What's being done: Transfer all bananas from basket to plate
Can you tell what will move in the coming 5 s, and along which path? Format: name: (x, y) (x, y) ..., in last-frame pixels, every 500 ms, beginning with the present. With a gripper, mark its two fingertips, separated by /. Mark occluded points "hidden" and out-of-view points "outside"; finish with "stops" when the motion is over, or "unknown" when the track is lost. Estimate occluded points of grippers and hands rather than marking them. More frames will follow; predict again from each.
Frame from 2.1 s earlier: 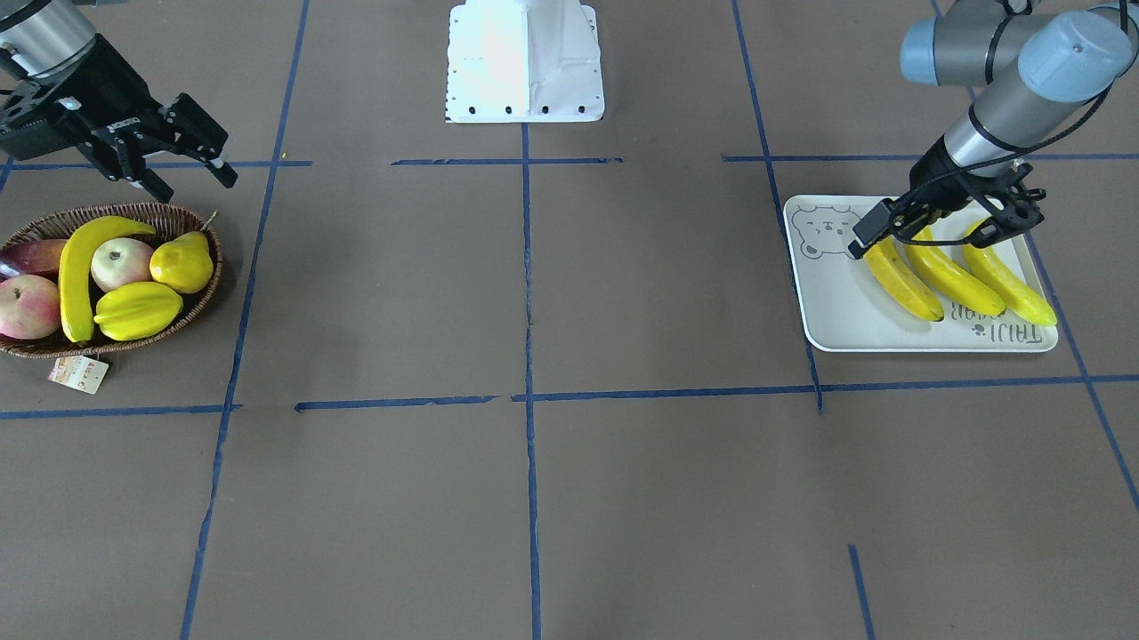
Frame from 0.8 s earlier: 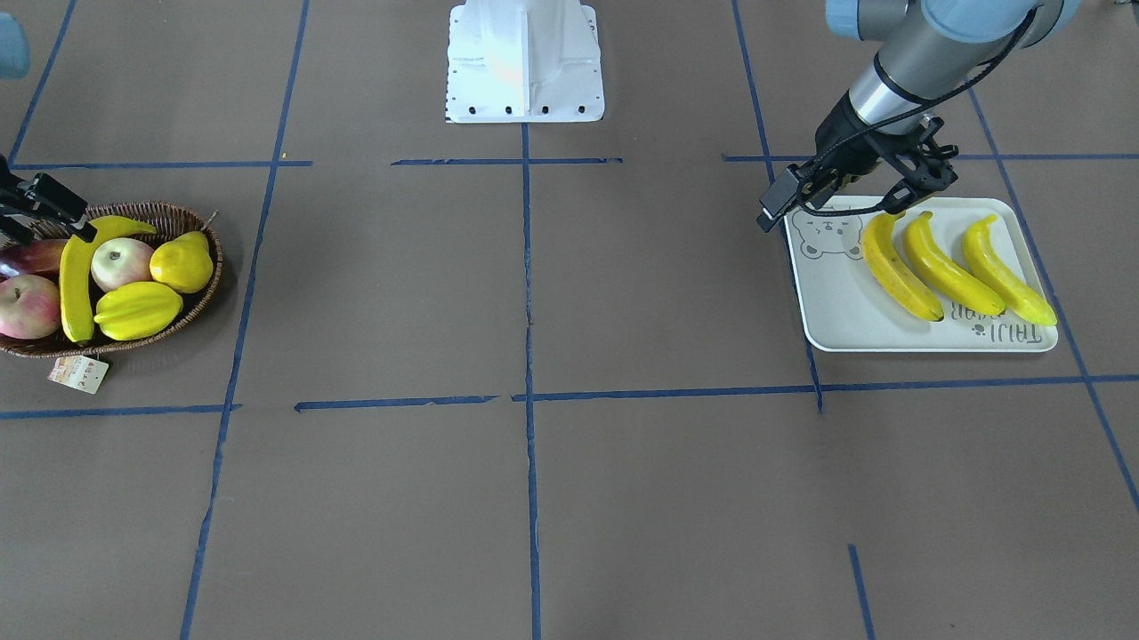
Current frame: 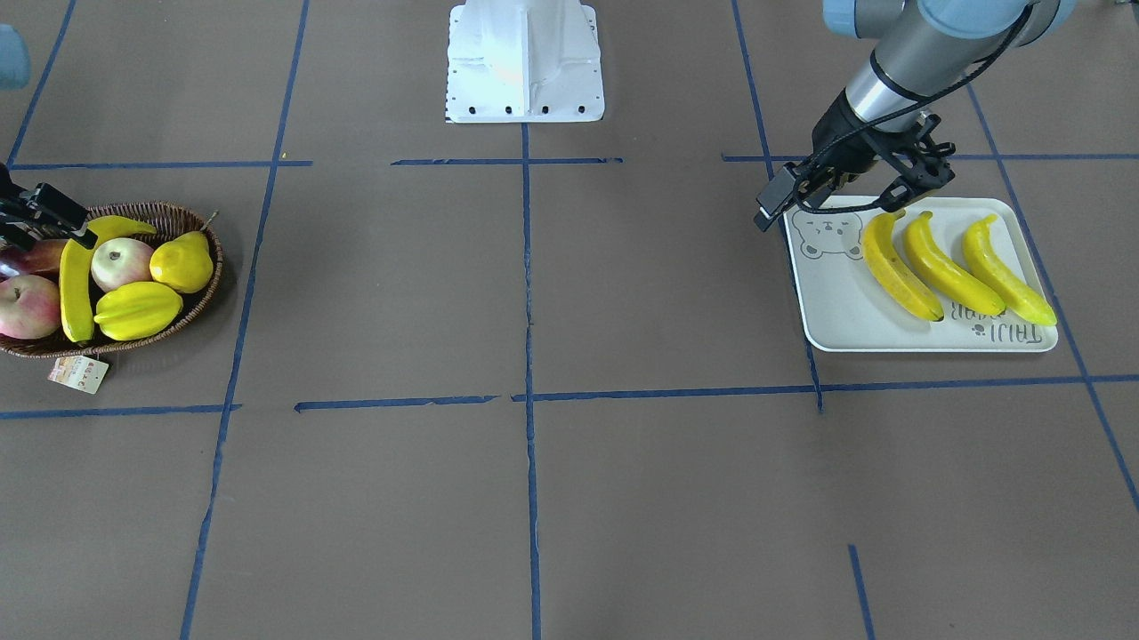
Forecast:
yellow banana: (87, 265) (87, 264) (86, 264) (85, 263) (87, 262) (57, 260) (19, 254) (115, 263) (252, 250) (374, 222) (496, 194)
pale pink-green apple: (123, 265) (122, 264) (122, 264) (121, 263) (139, 264) (149, 266) stops
dark red mango: (36, 260) (38, 260) (40, 260) (43, 260) (69, 261) (82, 261) stops
robot's left gripper: (808, 206)/(761, 226) (808, 206)/(761, 225) (808, 205)/(761, 225) (808, 204)/(761, 223) (808, 203)/(761, 222) (808, 203)/(761, 222) (801, 202)/(753, 221) (754, 197)/(702, 209) (688, 176)/(636, 177) (598, 174)/(548, 168) (554, 195)/(501, 192)
robot's right gripper: (96, 244)/(39, 247) (107, 238)/(51, 242) (108, 238)/(53, 242) (106, 243)/(60, 246) (117, 237)/(87, 241) (99, 237)/(80, 241) (38, 222)/(21, 230) (134, 231)/(118, 243) (372, 210)/(355, 224) (498, 165)/(481, 181) (517, 150)/(500, 165)

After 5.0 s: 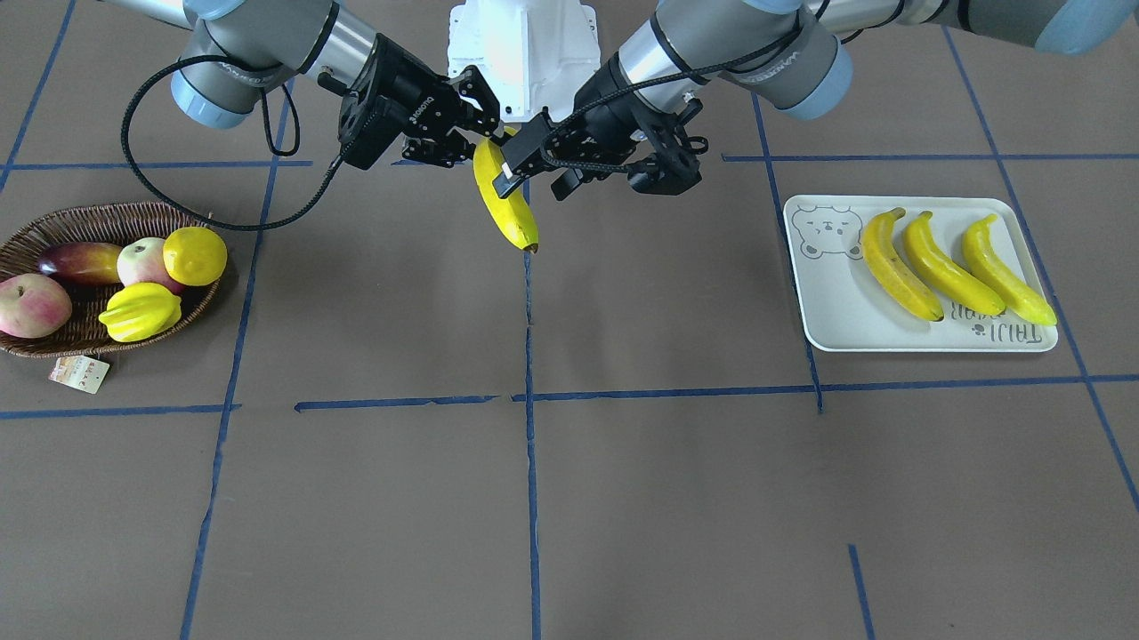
yellow banana: (504, 192) (505, 191) (506, 191) (543, 204) (664, 240) (765, 260) (843, 274) (858, 279) stops
robot's left gripper: (552, 195)/(499, 193) (524, 195)/(473, 192) (503, 200)/(482, 198) (507, 205)/(489, 204) (662, 257)/(646, 261) (822, 275)/(807, 282) (848, 286)/(833, 293) (871, 290)/(851, 298) (915, 245)/(860, 259) (1027, 214)/(960, 220) outside/(1121, 193)
robot's right gripper: (517, 149)/(500, 165) (519, 146)/(501, 163) (518, 141)/(497, 161) (514, 117)/(469, 161) (462, 131)/(407, 168) (305, 196)/(236, 222) (109, 238)/(31, 265) outside outside outside outside

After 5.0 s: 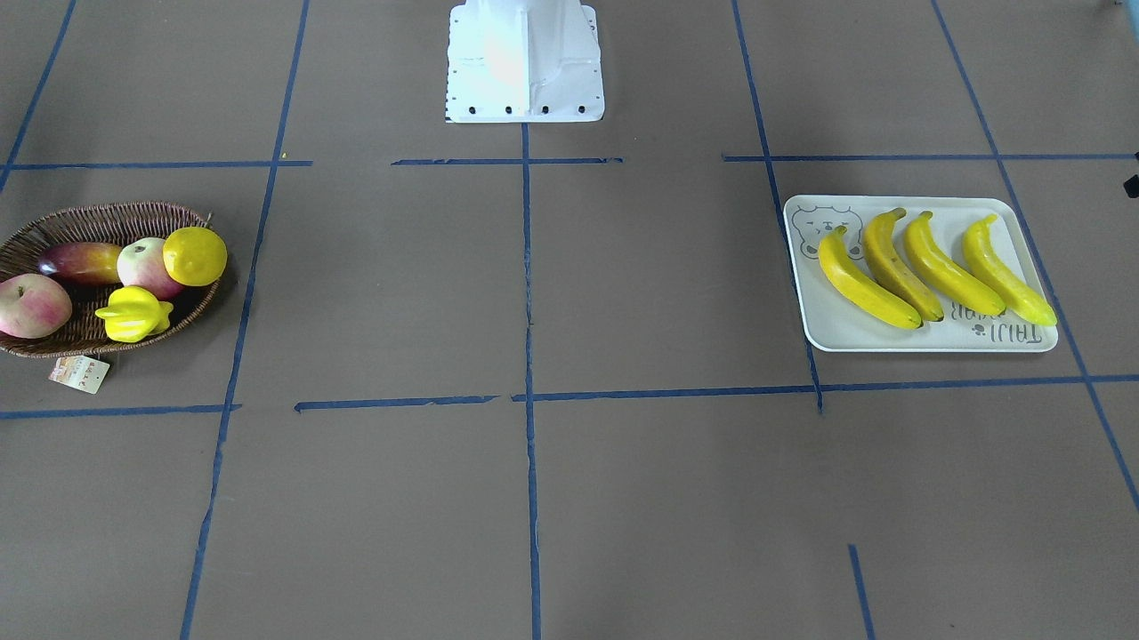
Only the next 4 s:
robot's left gripper: outside/(1126, 193) outside stops

